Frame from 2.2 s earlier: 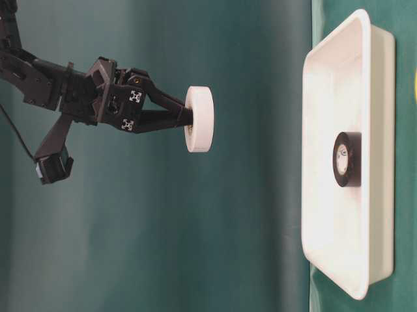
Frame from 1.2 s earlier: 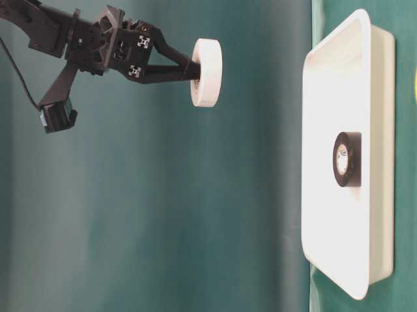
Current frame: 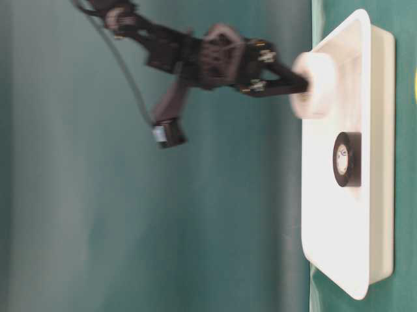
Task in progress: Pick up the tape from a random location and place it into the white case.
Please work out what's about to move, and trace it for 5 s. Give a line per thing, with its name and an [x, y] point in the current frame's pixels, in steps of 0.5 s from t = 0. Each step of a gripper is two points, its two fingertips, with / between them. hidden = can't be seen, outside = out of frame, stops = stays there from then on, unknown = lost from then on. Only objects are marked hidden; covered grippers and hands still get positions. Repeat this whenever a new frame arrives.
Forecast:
white tape roll: [313, 86] [326, 87] [338, 88] [352, 93] stops
right gripper: [314, 85]/[311, 86] [324, 86]/[319, 88] [333, 86]/[328, 89] [339, 89]/[333, 93] [333, 85]/[328, 89] [290, 78]/[285, 83] [237, 72]/[234, 77] [237, 79]/[234, 84] [250, 93]/[246, 99] [231, 81]/[221, 90] [188, 39]/[177, 55]

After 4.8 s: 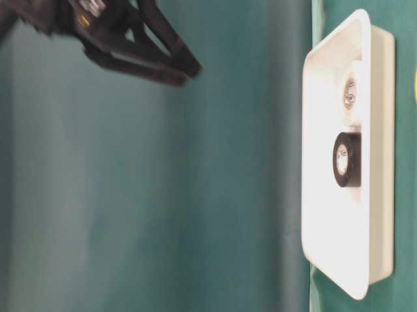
right gripper: [202, 68]/[187, 81] [172, 3]/[166, 25] [209, 2]/[202, 10] [224, 1]/[218, 5] [224, 1]/[218, 5] [224, 1]/[218, 5] [225, 1]/[219, 5] [228, 2]/[222, 5] [232, 3]/[225, 6] [236, 4]/[229, 7] [240, 4]/[233, 8]
left gripper: outside outside outside outside outside outside outside outside outside [198, 168]/[190, 159] [183, 77]/[179, 80]

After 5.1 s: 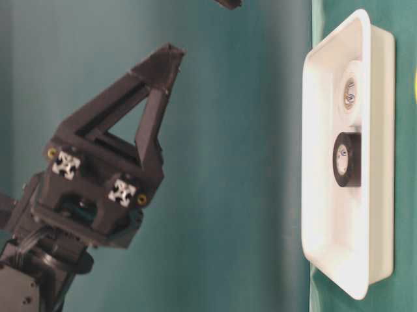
right gripper: [241, 4]/[234, 8] [243, 5]/[235, 8] [243, 5]/[235, 8] [242, 5]/[235, 8] [242, 5]/[235, 8] [243, 5]/[236, 8] [251, 6]/[244, 9] stops
left gripper: [178, 47]/[175, 55] [191, 43]/[185, 55] [235, 47]/[226, 55] [246, 47]/[235, 55] [266, 54]/[254, 61] [305, 57]/[288, 65] [394, 63]/[367, 73] [416, 71]/[410, 80] [416, 77]/[416, 84] [416, 82]/[416, 86] [416, 85]/[416, 88]

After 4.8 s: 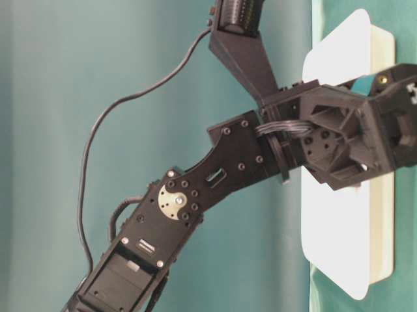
yellow tape roll: hidden hidden [407, 87] [262, 104] [173, 120] [165, 135] [158, 149] [154, 206] [157, 235] [170, 226] [177, 220]
left gripper: [416, 85]/[416, 88] [416, 85]/[416, 88] [416, 87]/[412, 90] [270, 103]/[263, 106] [179, 120]/[172, 121] [171, 136]/[163, 136] [162, 151]/[154, 151] [157, 214]/[146, 208] [160, 242]/[150, 236] [174, 224]/[169, 222] [180, 214]/[176, 212]

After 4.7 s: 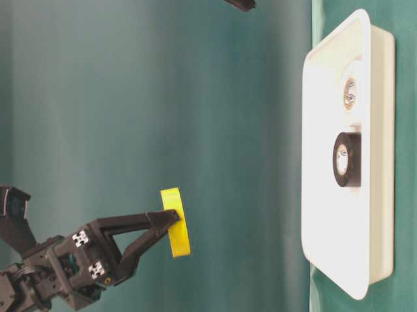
yellow tape roll: [175, 222] [177, 218] [195, 213] [273, 208] [318, 212] [333, 214] [343, 214] [351, 225] stops
left gripper: [179, 217]/[175, 215] [181, 212]/[177, 210] [200, 207]/[196, 205] [284, 200]/[279, 199] [333, 204]/[327, 202] [340, 206]/[333, 203] [339, 201]/[331, 199] [327, 195]/[320, 193] [267, 192]/[261, 192] [209, 193]/[204, 201] [223, 191]/[215, 187]

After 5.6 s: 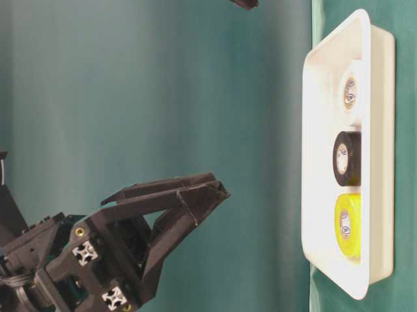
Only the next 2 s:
right gripper: [258, 4]/[251, 8] [255, 4]/[247, 7] [247, 3]/[239, 7] [238, 5]/[230, 9] [232, 8]/[224, 12]
left gripper: [229, 194]/[214, 177] [198, 227]/[189, 205] [145, 293]/[146, 274] [124, 311]/[126, 310] outside

